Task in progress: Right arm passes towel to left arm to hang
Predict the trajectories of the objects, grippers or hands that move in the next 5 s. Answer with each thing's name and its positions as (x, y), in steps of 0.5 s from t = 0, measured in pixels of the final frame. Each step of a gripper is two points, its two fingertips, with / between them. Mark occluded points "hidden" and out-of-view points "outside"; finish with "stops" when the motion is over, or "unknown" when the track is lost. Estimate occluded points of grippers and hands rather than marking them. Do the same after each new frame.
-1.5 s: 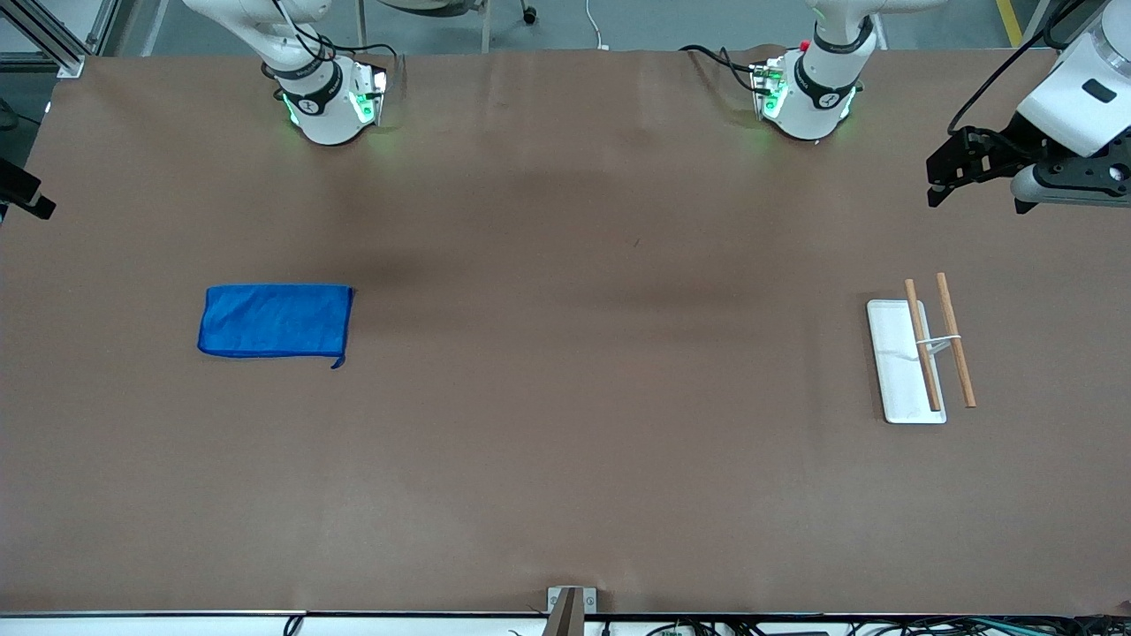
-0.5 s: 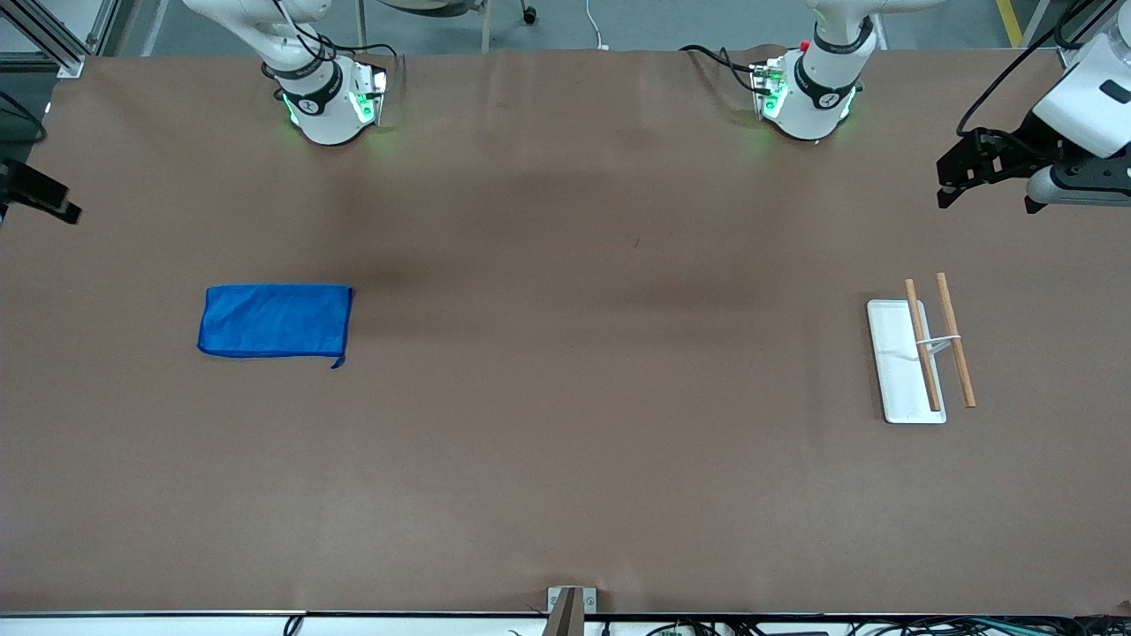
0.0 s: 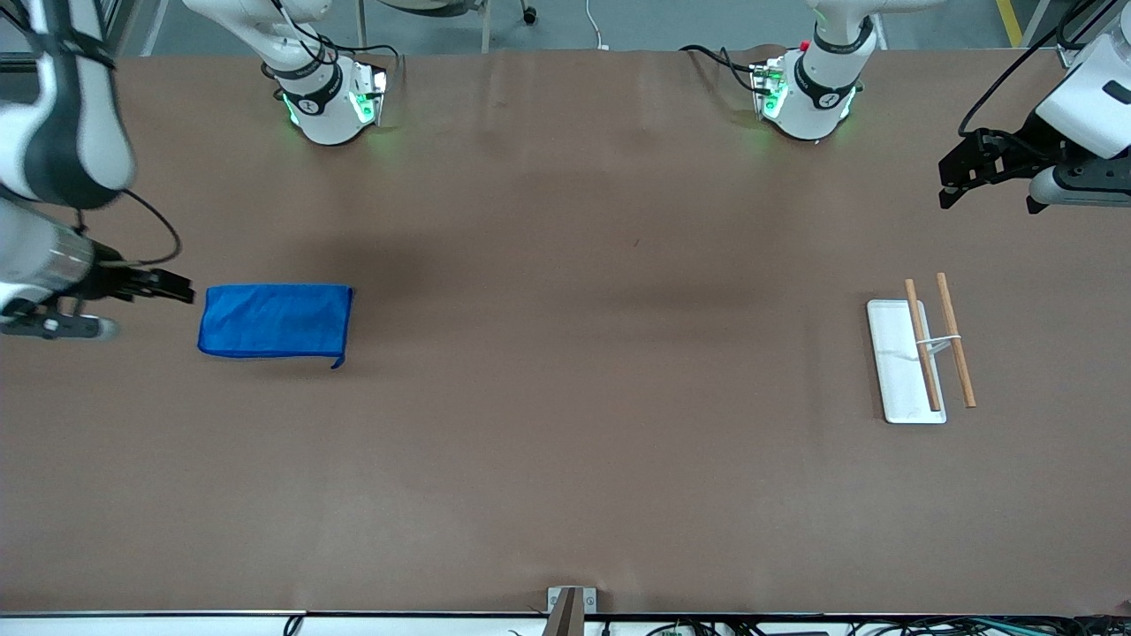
blue towel: (276, 322) (276, 322) (276, 322) (276, 322) (277, 322) (282, 320) (259, 312) (350, 307) (482, 305) (611, 259) (679, 232)
robot's left gripper: (945, 203)/(1025, 208) (946, 203)/(1025, 208) (946, 204)/(1026, 208) (946, 204)/(1026, 208) (947, 204)/(1026, 208) (947, 201)/(1026, 205) (933, 198)/(1010, 204) (929, 194)/(1004, 202) (833, 175)/(883, 214) (763, 218)/(778, 258) (724, 230)/(718, 258)
robot's right gripper: (138, 297)/(193, 298) (212, 323)/(259, 321) (239, 329)/(282, 326) (247, 322)/(288, 319) (256, 324)/(286, 321) (266, 322)/(278, 321) (246, 307)/(249, 306) (279, 304)/(281, 304) (450, 305)/(451, 304) (607, 241)/(607, 240) (679, 214)/(679, 213)

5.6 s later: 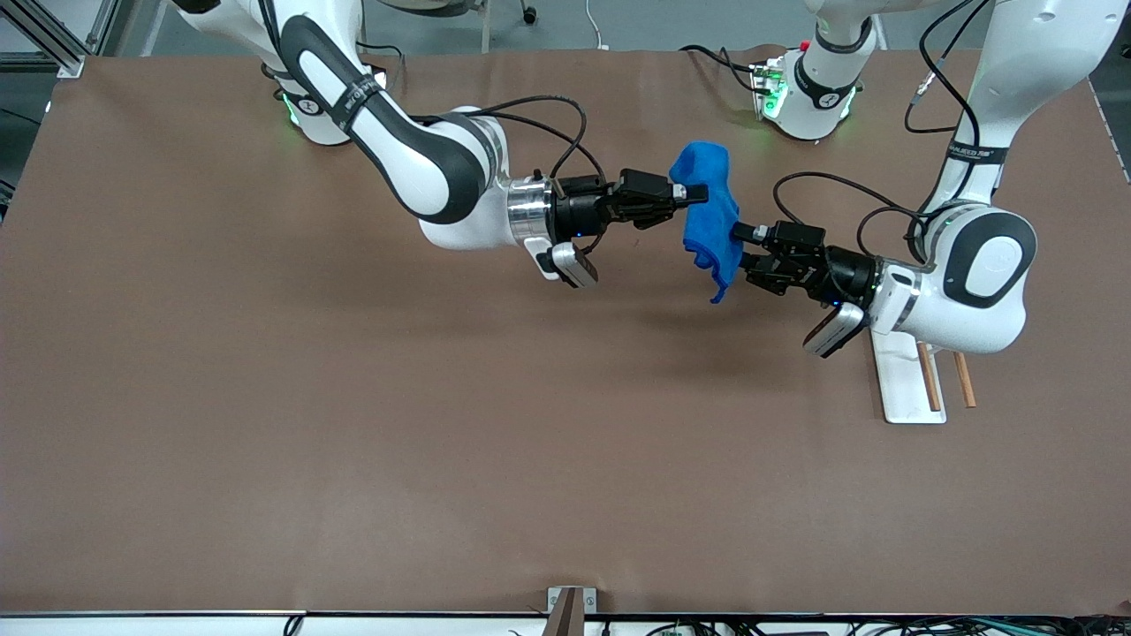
blue towel: (710, 216) (714, 214) (720, 216) (745, 237) (791, 272) (836, 307) (874, 317) (913, 326) (942, 332) (948, 330) (955, 330)
robot's left gripper: (735, 229)/(723, 251) (737, 232)/(731, 243) (742, 237)/(741, 238) (753, 241)/(753, 242) (772, 251)/(772, 252) (839, 284)/(839, 284) (901, 296)/(902, 297) (957, 312)/(958, 312) (984, 316)/(985, 316) (1001, 313)/(1002, 313) (1020, 316)/(1021, 316)
robot's right gripper: (710, 192)/(710, 191) (716, 185)/(716, 184) (716, 193)/(716, 192) (716, 196)/(716, 194) (662, 270)/(669, 253) (506, 367)/(528, 349) (345, 380)/(373, 357) (208, 358)/(254, 354) (61, 315)/(125, 324) outside/(25, 229) outside/(25, 214)

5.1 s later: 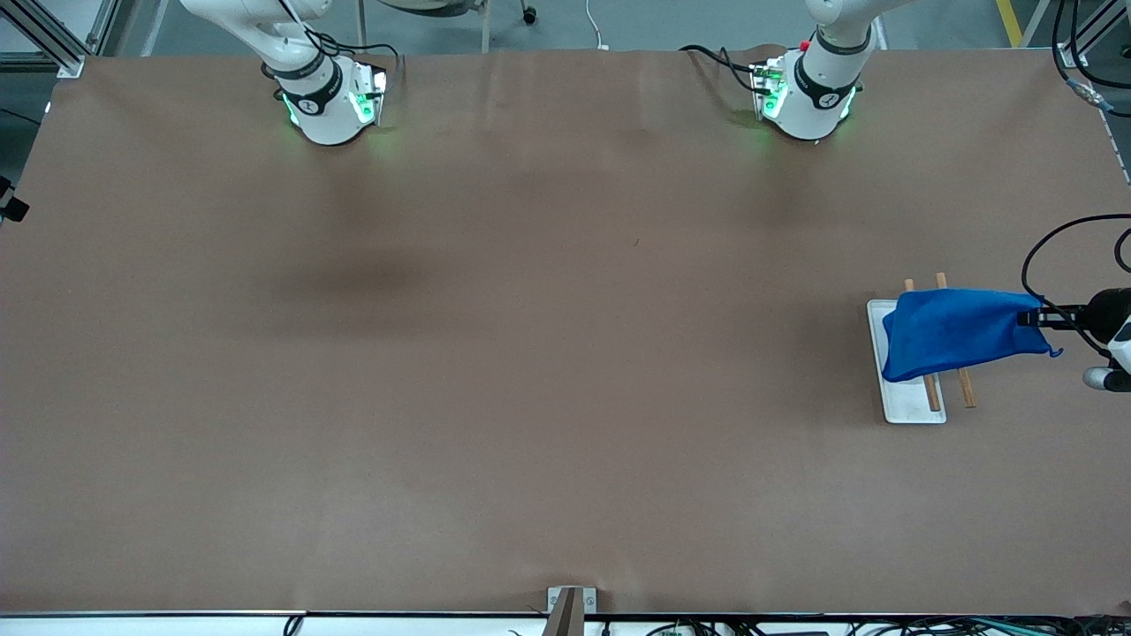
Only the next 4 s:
blue towel: (956, 330) (951, 332) (946, 334) (922, 335) stops
robot's left gripper: (1021, 319)/(1022, 319) (1037, 330)/(1038, 330) (1029, 339)/(1046, 339) (1054, 345)/(1106, 342) (1090, 329)/outside (1074, 259)/outside (1006, 207)/(1087, 209) (938, 174)/(1017, 183) (938, 176)/(1017, 182)
robot's right gripper: outside/(26, 215) outside/(45, 218) outside/(49, 219) outside/(48, 217) outside/(39, 215) outside/(47, 212) outside/(57, 214) stops

